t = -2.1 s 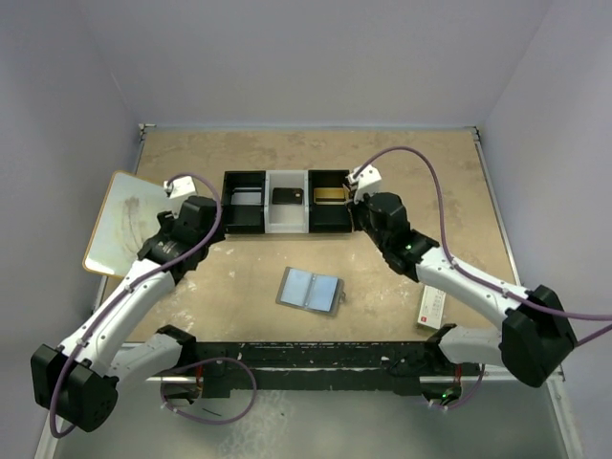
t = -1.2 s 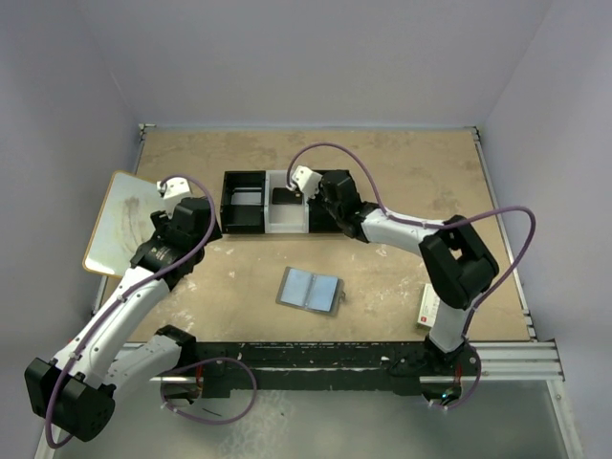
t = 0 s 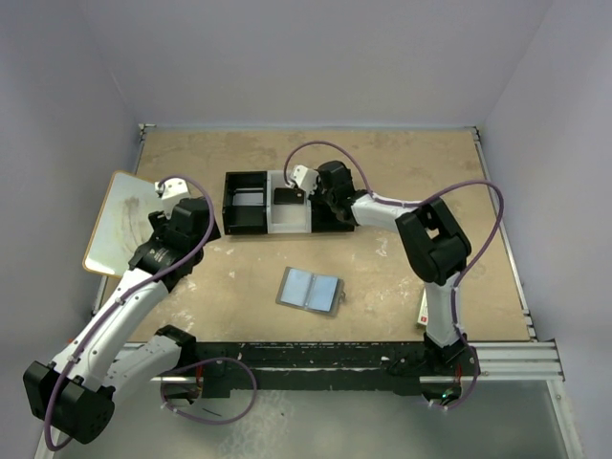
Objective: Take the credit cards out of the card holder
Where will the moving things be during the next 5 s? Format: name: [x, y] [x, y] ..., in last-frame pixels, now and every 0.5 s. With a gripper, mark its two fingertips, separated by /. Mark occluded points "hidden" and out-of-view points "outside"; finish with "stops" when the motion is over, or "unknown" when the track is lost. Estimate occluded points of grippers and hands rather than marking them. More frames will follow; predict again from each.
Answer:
robot's right gripper: [331, 187]/[331, 187] [330, 189]/[331, 187] [331, 193]/[333, 187] [334, 197]/[336, 191] [327, 183]/[328, 182] [328, 204]/[328, 204] [330, 207]/[330, 207] [332, 202]/[332, 202] [332, 200]/[332, 200] [335, 199]/[335, 199] [338, 195]/[338, 195]

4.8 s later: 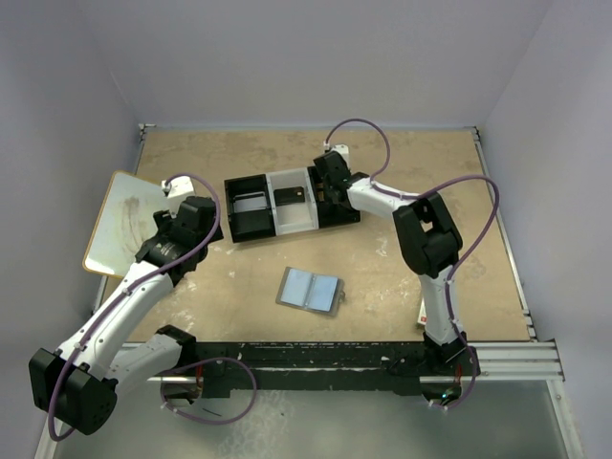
robot's right gripper: [337, 195]/[337, 195] [338, 198]/[338, 198] [335, 194]/[336, 194] [331, 193]/[335, 192] [322, 167]/[333, 167] [315, 195]/[330, 194] [312, 204]/[327, 202] [316, 213]/[332, 211] [320, 203]/[338, 200] [289, 253]/[313, 250] [291, 280]/[315, 279]

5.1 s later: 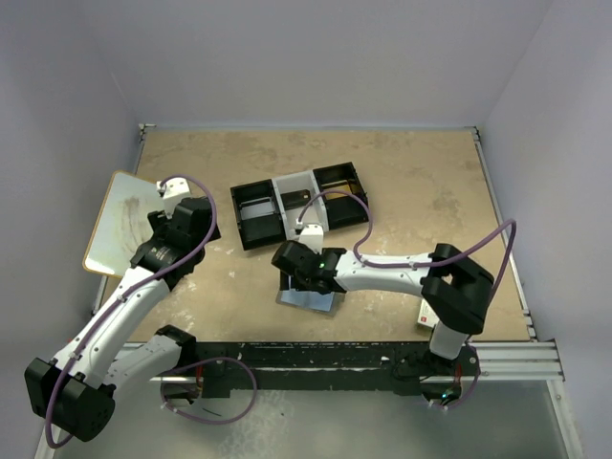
robot's left gripper: [174, 233]/[205, 224] [174, 234]/[205, 224] [174, 234]/[206, 225] [206, 236]/[234, 229] [271, 279]/[291, 279] [279, 290]/[294, 290] [284, 290]/[299, 291] [286, 291]/[296, 292] [287, 293]/[297, 294] [291, 289]/[301, 289] [298, 283]/[308, 283]
robot's right gripper: [287, 280]/[311, 279] [288, 282]/[309, 282] [290, 284]/[300, 284] [293, 285]/[300, 285] [293, 284]/[299, 285] [294, 284]/[300, 285] [293, 282]/[301, 284] [288, 275]/[305, 278] [285, 275]/[304, 279] [290, 271]/[310, 277] [316, 260]/[336, 270]

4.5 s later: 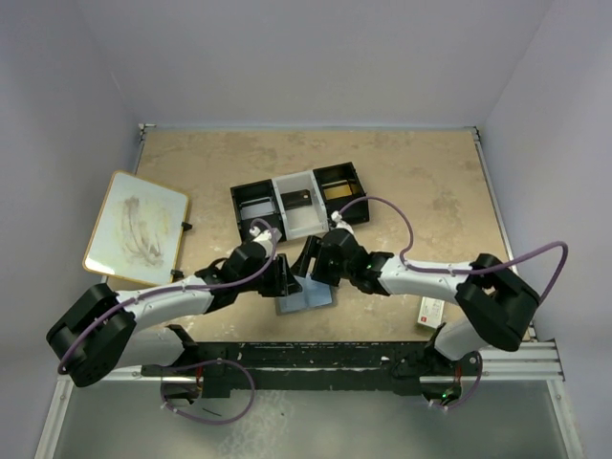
robot's left gripper: [292, 289]/[301, 288] [298, 283]/[308, 283] [309, 286]/[322, 285] [317, 289]/[332, 289] [297, 268]/[316, 267] [264, 273]/[283, 268] [265, 277]/[284, 272] [270, 274]/[286, 269] [278, 286]/[289, 283] [280, 287]/[288, 285] [285, 288]/[291, 286]
robot's right gripper: [291, 271]/[311, 276] [318, 261]/[337, 270] [335, 261]/[352, 272] [340, 264]/[358, 277] [333, 263]/[348, 269] [310, 278]/[318, 280] [299, 288]/[305, 289] [299, 293]/[301, 293] stops

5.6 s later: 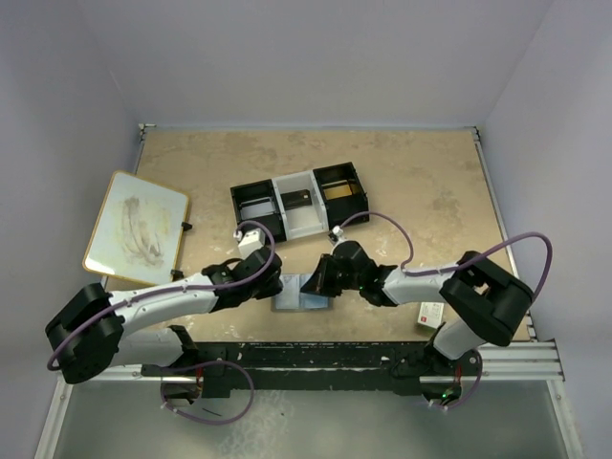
robot's left gripper: [275, 286]/[281, 284] [241, 277]/[256, 270] [223, 278]/[245, 265] [219, 278]/[241, 264] [221, 280]/[243, 266] [226, 278]/[247, 265] [232, 279]/[252, 267] [217, 281]/[239, 266] [225, 281]/[247, 267] [239, 280]/[260, 269] [240, 281]/[262, 270]
robot's right gripper: [302, 289]/[302, 289] [281, 276]/[298, 276] [277, 283]/[297, 281] [280, 285]/[301, 283] [280, 286]/[301, 283] [286, 284]/[300, 283] [279, 281]/[300, 281] stops

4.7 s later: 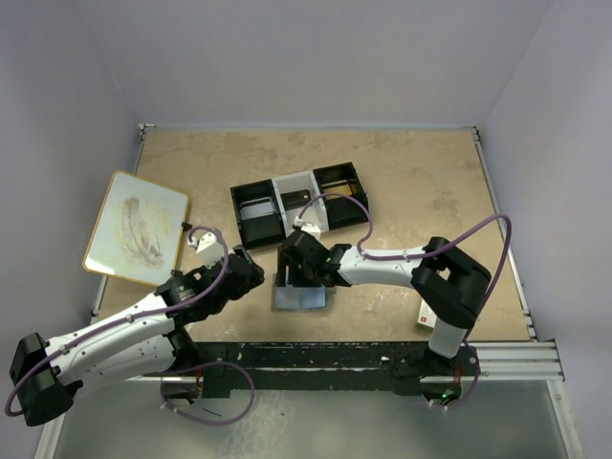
robot's left gripper: [240, 282]/[261, 270] [238, 281]/[259, 270] [233, 281]/[254, 269] [235, 282]/[256, 270] [242, 281]/[262, 270] [227, 281]/[247, 268] [223, 283]/[243, 270] [224, 283]/[244, 270] [251, 286]/[269, 277] [263, 290]/[267, 288] [274, 300]/[279, 298]

